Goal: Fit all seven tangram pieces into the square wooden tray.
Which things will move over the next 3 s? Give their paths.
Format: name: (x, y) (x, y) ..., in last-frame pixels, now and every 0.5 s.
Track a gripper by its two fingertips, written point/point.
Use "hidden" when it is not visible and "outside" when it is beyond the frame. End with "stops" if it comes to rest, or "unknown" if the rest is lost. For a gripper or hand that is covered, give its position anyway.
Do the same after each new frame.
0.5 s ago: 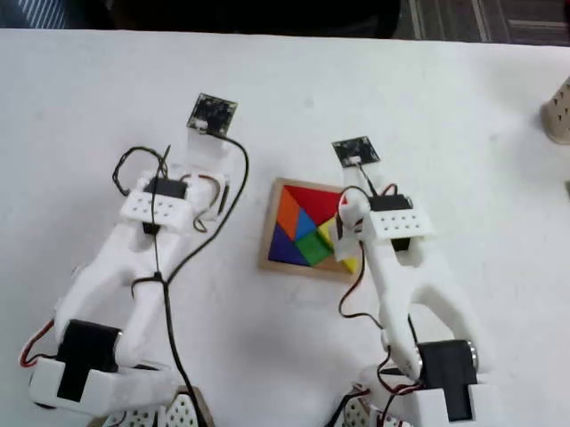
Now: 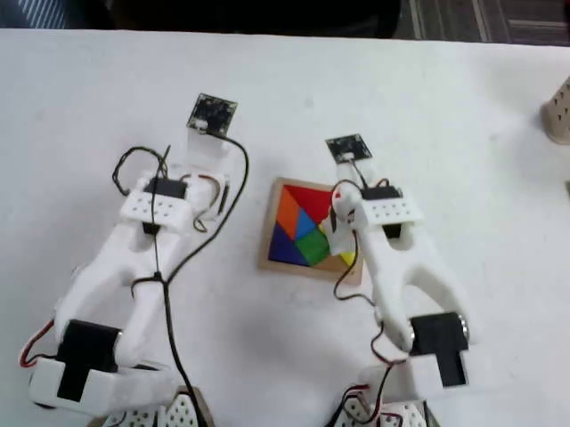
left gripper: (216, 188)/(207, 185) (196, 209)/(186, 206) (176, 229)/(166, 227) (165, 254)/(155, 251) (165, 276)/(155, 273) (165, 284)/(156, 282) (167, 286)/(157, 284)
right gripper: (338, 210)/(351, 207) (349, 226)/(361, 223) (359, 242)/(371, 239) (365, 260)/(377, 257) (365, 278)/(378, 276) (368, 290)/(380, 288) (369, 294)/(381, 292)

